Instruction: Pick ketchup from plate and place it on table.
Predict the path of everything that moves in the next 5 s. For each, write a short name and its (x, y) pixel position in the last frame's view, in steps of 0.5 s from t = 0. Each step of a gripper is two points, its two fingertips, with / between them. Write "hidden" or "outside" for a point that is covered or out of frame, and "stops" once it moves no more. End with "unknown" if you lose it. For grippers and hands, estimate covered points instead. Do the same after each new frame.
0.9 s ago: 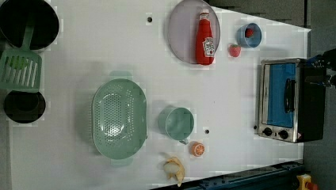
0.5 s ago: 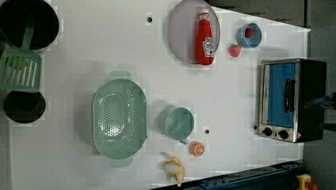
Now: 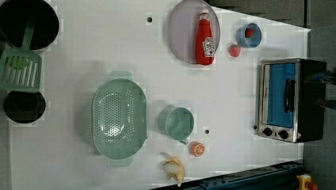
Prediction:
red ketchup bottle: (205, 38) (205, 38) (205, 38) (205, 38) (204, 38) (203, 38) (208, 36) (234, 35) (259, 48) (285, 77) (260, 96)
robot gripper: (305, 79)/(316, 102) (246, 65)/(260, 84) (223, 61)/(239, 72) (207, 53)/(223, 59) (199, 45)/(215, 49) (190, 42)/(208, 44) (196, 40)/(212, 41) (221, 39)/(238, 40) (246, 51)/(264, 53) (270, 79)/(289, 80) (247, 97)/(265, 98)

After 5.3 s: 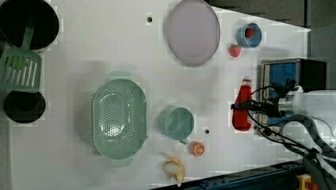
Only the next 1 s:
red ketchup bottle: (243, 105) (230, 105) (220, 107)
robot gripper: (231, 107)/(248, 107) (227, 101)/(244, 105) (235, 94)/(252, 104)

